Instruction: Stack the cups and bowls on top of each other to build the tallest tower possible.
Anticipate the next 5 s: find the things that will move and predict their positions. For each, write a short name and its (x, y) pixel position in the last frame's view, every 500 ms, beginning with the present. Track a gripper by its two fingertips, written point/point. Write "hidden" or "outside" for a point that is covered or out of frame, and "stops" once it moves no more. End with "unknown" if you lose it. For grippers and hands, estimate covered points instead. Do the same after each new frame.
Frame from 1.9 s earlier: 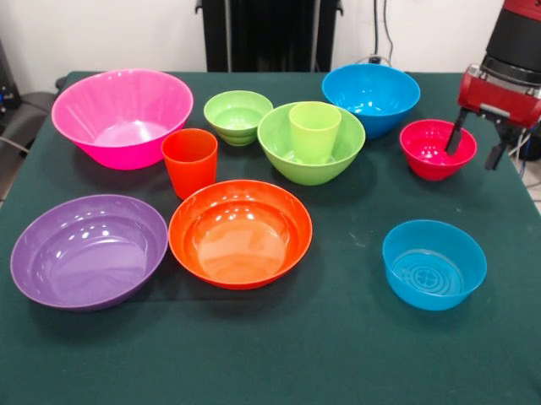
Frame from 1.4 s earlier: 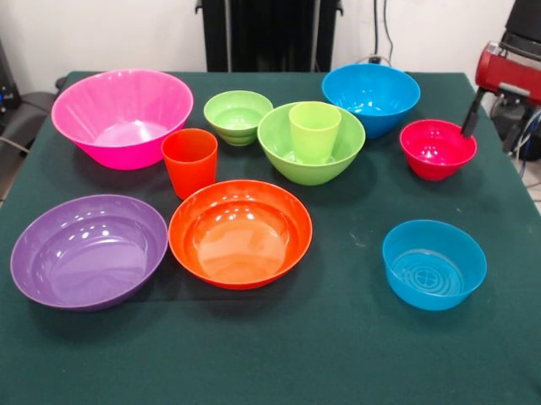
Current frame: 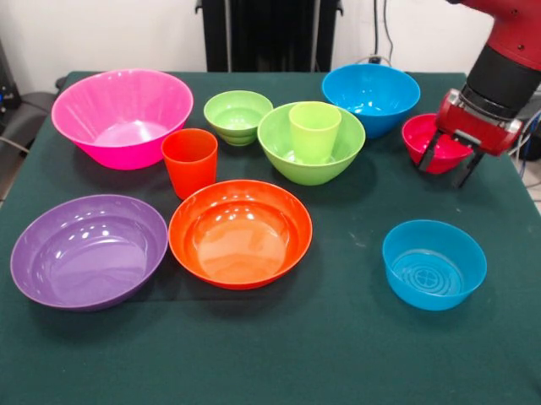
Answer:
small red bowl: (440, 143) (440, 143) (440, 143) (440, 143) (440, 143) (440, 143) (437, 142) (431, 137) (430, 121) (419, 96) (386, 78)
gripper: (455, 185)/(429, 171) (467, 182)/(440, 169) (494, 167)/(465, 154) (505, 164)/(476, 151) (492, 160)/(466, 147) (483, 162)/(457, 148) (474, 167)/(450, 153) (456, 156)/(455, 156) (458, 138)/(458, 138) (452, 107)/(452, 107) (412, 96)/(412, 96)

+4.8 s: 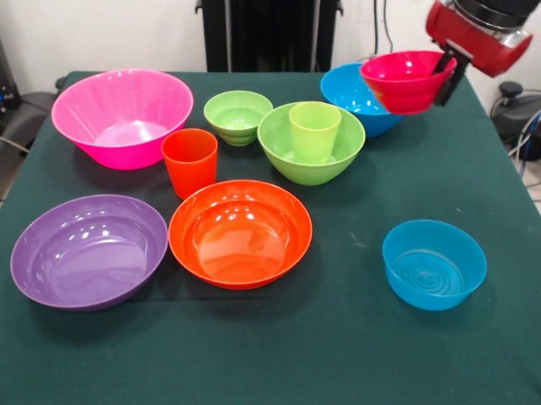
small red bowl: (407, 81) (355, 73) (309, 67) (287, 79) (284, 87) (289, 90) (296, 89) (303, 86) (309, 87) (309, 93) (309, 98)
gripper: (432, 100)/(432, 100) (378, 92)/(378, 92) (333, 86)/(333, 86) (304, 97)/(304, 97) (311, 105)/(311, 105) (316, 107)/(316, 107) (322, 106)/(322, 106) (330, 102)/(330, 102) (334, 103)/(334, 103) (332, 111)/(332, 111) (333, 114)/(333, 114)

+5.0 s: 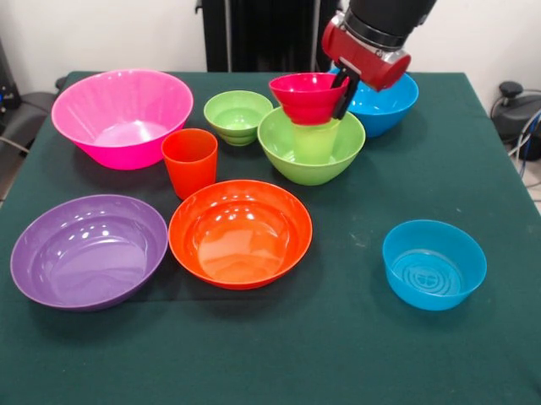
small red bowl: (309, 98) (309, 100) (315, 100) (325, 100) (325, 100) (312, 99) (310, 99) (316, 102) (313, 107) stops
gripper: (333, 114)/(333, 114) (334, 117)/(334, 117) (339, 116)/(339, 116) (350, 116)/(350, 116) (348, 117)/(348, 117) (333, 118)/(333, 118) (330, 121)/(324, 115) (341, 140)/(320, 122) (352, 142)/(328, 126) (364, 131)/(339, 115) (372, 119)/(346, 104)

